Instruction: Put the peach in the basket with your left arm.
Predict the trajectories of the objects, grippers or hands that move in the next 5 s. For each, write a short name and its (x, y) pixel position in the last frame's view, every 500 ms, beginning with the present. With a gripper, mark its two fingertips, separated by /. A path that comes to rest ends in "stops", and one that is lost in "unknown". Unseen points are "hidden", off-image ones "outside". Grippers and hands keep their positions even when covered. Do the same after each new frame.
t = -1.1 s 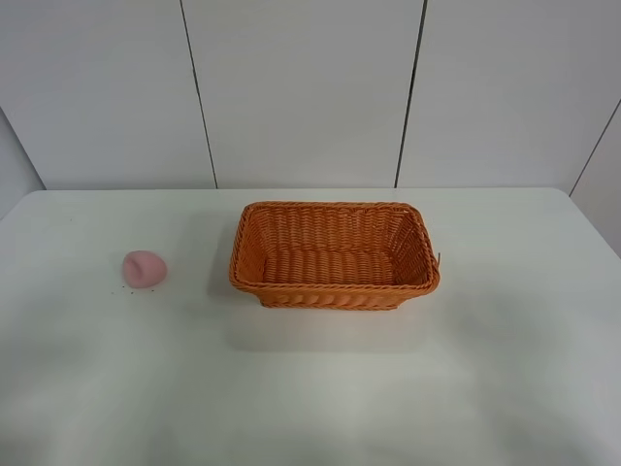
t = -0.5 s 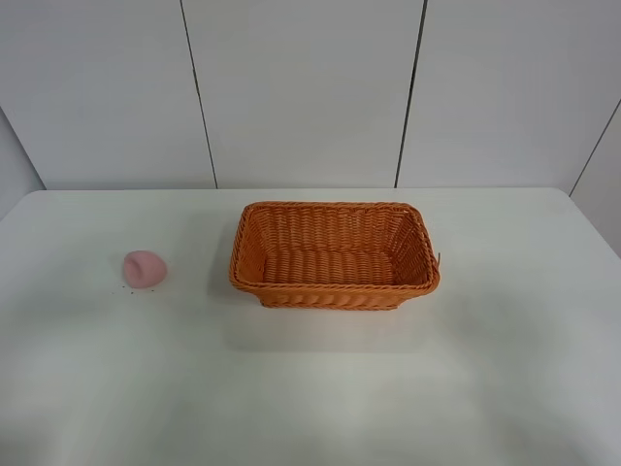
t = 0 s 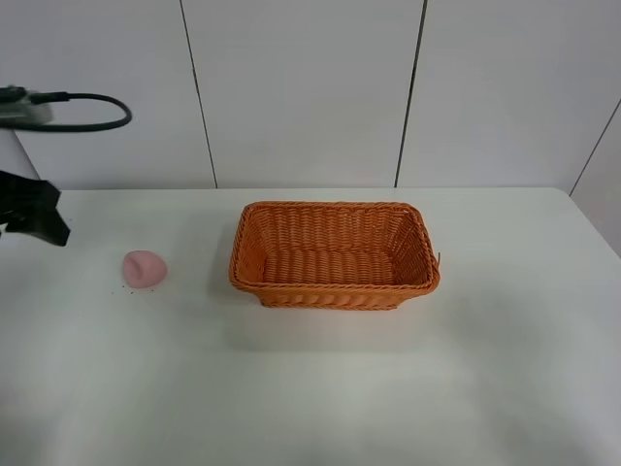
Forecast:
pink peach: (145, 269) (145, 269) (145, 269) (139, 257) (128, 231) (194, 210) (260, 215) (305, 256) (311, 262) stops
black gripper: (0, 243)/(64, 246) (82, 238)/(132, 235) (113, 255)/(159, 253) (123, 255)/(158, 256) (122, 227)/(135, 232) (189, 206)/(198, 212) (253, 210)/(270, 219) (291, 250)/(329, 263) (275, 207)/(322, 223) (183, 183)/(229, 191) (115, 192)/(162, 194)

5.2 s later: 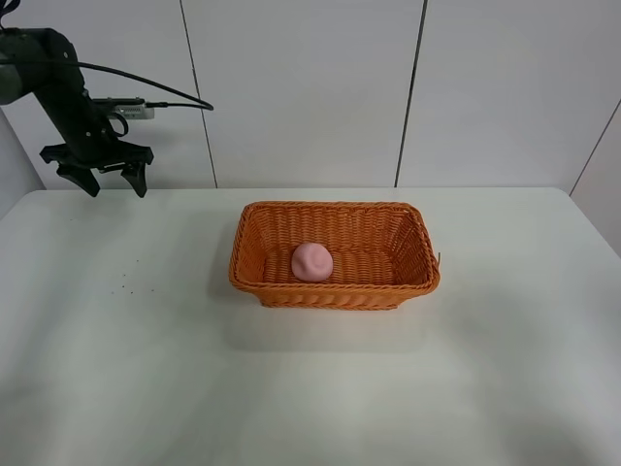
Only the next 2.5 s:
black gripper: (94, 196)/(142, 197) (41, 208)/(100, 208) outside outside outside outside

